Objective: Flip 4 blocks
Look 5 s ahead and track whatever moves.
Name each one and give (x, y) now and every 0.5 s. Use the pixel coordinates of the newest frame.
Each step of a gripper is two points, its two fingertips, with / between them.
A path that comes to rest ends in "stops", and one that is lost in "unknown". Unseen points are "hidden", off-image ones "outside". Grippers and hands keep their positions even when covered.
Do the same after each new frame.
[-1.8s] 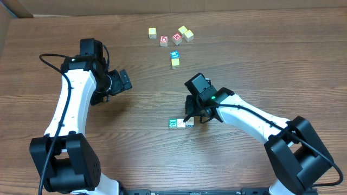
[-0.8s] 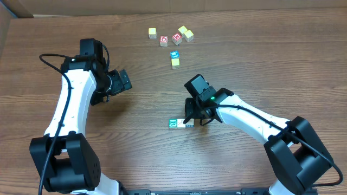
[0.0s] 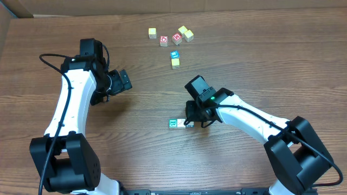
robot's right gripper: (193, 115)/(193, 115) (191, 115)/(191, 115) (190, 117)/(190, 117) (189, 115)/(189, 115) (200, 117)/(200, 117) (198, 121)/(198, 121) (196, 119)/(196, 119) (196, 116)/(202, 116) (172, 52)/(193, 51) (167, 62)/(185, 59) (174, 64)/(180, 63)

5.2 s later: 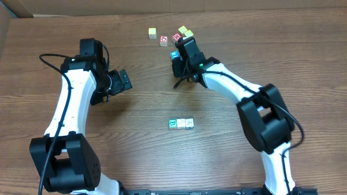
yellow block: hidden hidden (203, 113) (200, 122) (199, 124) stops
robot's right gripper: (176, 64)/(182, 63) (201, 82)/(208, 81) (201, 111)/(206, 111) (198, 118)/(204, 118) (193, 121)/(205, 121) (210, 122)/(210, 122) (203, 130)/(203, 130) (205, 126)/(205, 126) (213, 122)/(213, 122) (215, 103)/(233, 106) (225, 106)/(225, 106)

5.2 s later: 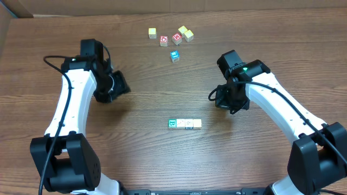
robot's left gripper: (121, 98)/(128, 95) (152, 118)/(152, 118) (160, 122)/(160, 122) (160, 121)/(160, 121) (161, 124)/(161, 124) (163, 124)/(163, 124) (163, 124)/(163, 124) (165, 121)/(165, 121) (165, 121)/(165, 121) (166, 119)/(166, 119) (167, 114)/(167, 114)
robot's right gripper: (225, 107)/(225, 107) (220, 110)/(220, 110) (214, 119)/(214, 119) (209, 120)/(209, 120) (210, 118)/(210, 118) (207, 121)/(207, 121) (203, 123)/(203, 123) stops

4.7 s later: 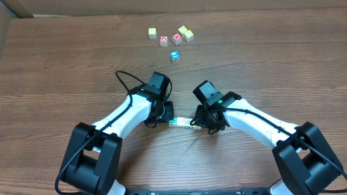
green letter block: (172, 122) (172, 117) (172, 113) (171, 114) (170, 114) (170, 114) (170, 113) (171, 111) (171, 107) (171, 105) (171, 104)
white picture block: (181, 122) (180, 119) (179, 115) (179, 116) (177, 116) (177, 116) (178, 115) (178, 114) (178, 111) (175, 111) (173, 112)
white block with blue side: (189, 123) (188, 120) (187, 118) (187, 118) (185, 118) (185, 118) (185, 118) (186, 116) (184, 115) (179, 117) (173, 120)
robot's left gripper: (166, 118)/(166, 118) (167, 112)/(167, 112) (166, 107)/(166, 107) (164, 111)/(164, 111) (163, 109)/(164, 108) (162, 111)/(162, 111) (163, 111)/(163, 111) (165, 107)/(165, 107) (164, 102)/(164, 102) (166, 97)/(166, 97) (167, 96)/(168, 96)
robot's right gripper: (203, 123)/(203, 123) (202, 122)/(202, 122) (201, 120)/(201, 120) (200, 120)/(201, 121) (202, 123)/(204, 124) (204, 123)/(204, 123) (199, 124)/(199, 124) (199, 123)/(199, 123) (193, 124)/(193, 124) (185, 129)/(185, 129) (176, 131)/(176, 131)

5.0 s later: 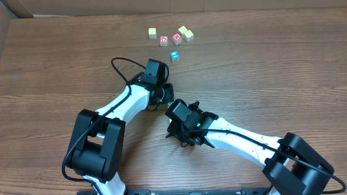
robot's left gripper: (167, 96)/(168, 96) (167, 96)/(168, 96) (167, 97)/(167, 97) (166, 95)/(167, 95) (145, 79)/(145, 79) (110, 91)/(125, 83) (106, 93)/(129, 81) stops
robot's right gripper: (176, 131)/(176, 131) (177, 132)/(179, 133) (178, 133)/(179, 134) (179, 135)/(179, 135) (190, 120)/(190, 120) (221, 101)/(226, 101) (221, 99)/(247, 97) (221, 99)/(247, 97) (221, 98)/(247, 97) (233, 70)/(265, 73) (292, 73)/(325, 80)

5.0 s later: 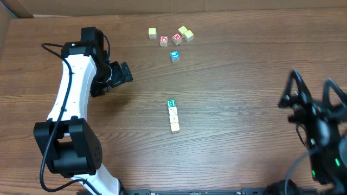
robot's left gripper: (106, 93)/(129, 81) (106, 93)/(129, 81) (106, 93)/(129, 81) (106, 93)/(129, 81) (106, 93)/(129, 81) (106, 93)/(129, 81) (106, 93)/(129, 81) (94, 83)/(120, 70) (71, 92)/(103, 78) (92, 125)/(120, 113) (82, 90)/(114, 91)
robot's right gripper: (292, 73)/(325, 80) (301, 100)/(330, 105) (301, 109)/(329, 104) (266, 104)/(291, 105) (260, 108)/(287, 109) stops

